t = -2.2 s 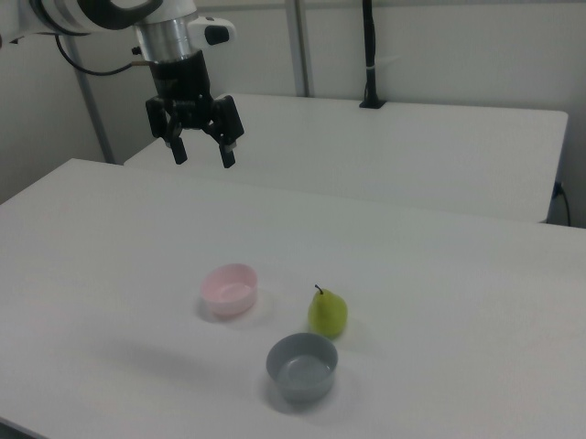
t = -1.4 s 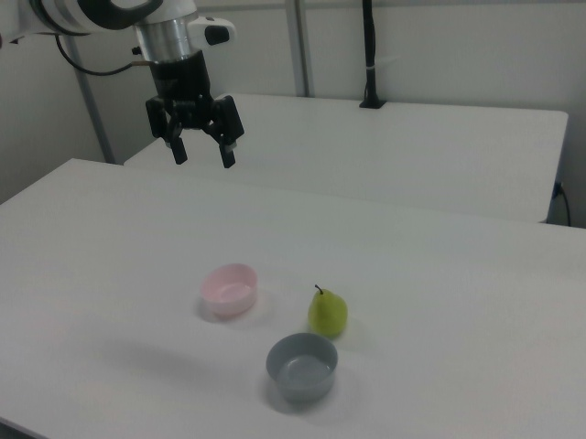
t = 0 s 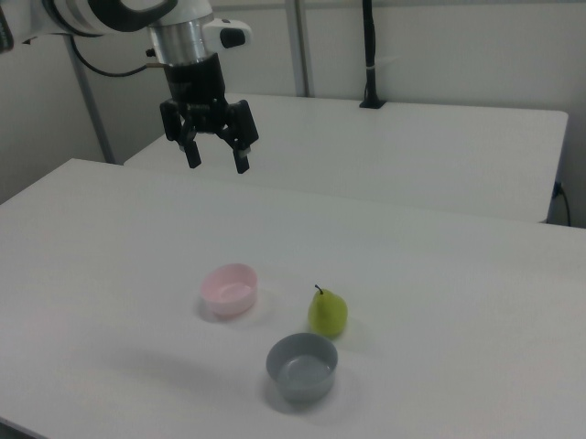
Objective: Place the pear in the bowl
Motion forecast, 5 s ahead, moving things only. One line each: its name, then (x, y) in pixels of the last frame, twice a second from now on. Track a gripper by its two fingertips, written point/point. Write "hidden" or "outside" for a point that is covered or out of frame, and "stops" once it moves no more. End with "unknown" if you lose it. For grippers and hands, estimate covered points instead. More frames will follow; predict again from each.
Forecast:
green pear: (328, 314) (328, 314) (328, 314) (328, 314) (328, 314) (328, 314) (327, 313) (323, 300) (319, 287) (292, 255) (259, 228)
gripper: (243, 171)/(199, 167) (273, 186)/(226, 181) (316, 225)/(268, 217) (346, 280)/(300, 269) (351, 303)/(308, 291) (346, 312)/(304, 300) (346, 315)/(305, 304) (342, 316)/(310, 307) (340, 302)/(307, 293) (321, 251)/(286, 246) (267, 226)/(236, 223)

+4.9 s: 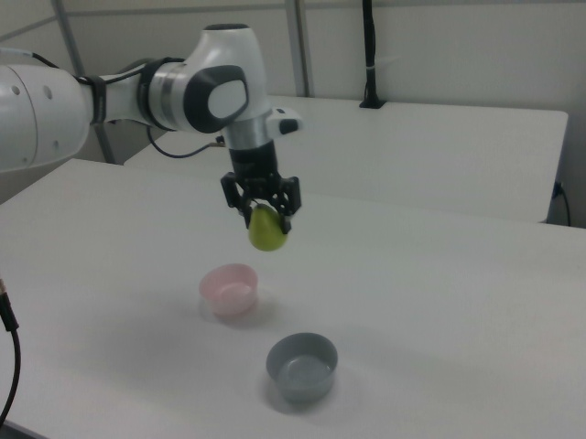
green pear: (267, 228) (230, 228) (205, 233) (218, 255) (223, 266) (224, 271) (225, 276) (224, 281) (224, 285) stops
gripper: (286, 232)/(254, 228) (221, 218)/(191, 216) (222, 240)/(193, 238) (237, 263)/(208, 261) (240, 275)/(211, 272) (241, 276)/(212, 273) (242, 276)/(211, 272) (245, 274)/(209, 270) (248, 247)/(211, 244) (217, 184)/(179, 183) (182, 159)/(143, 154)

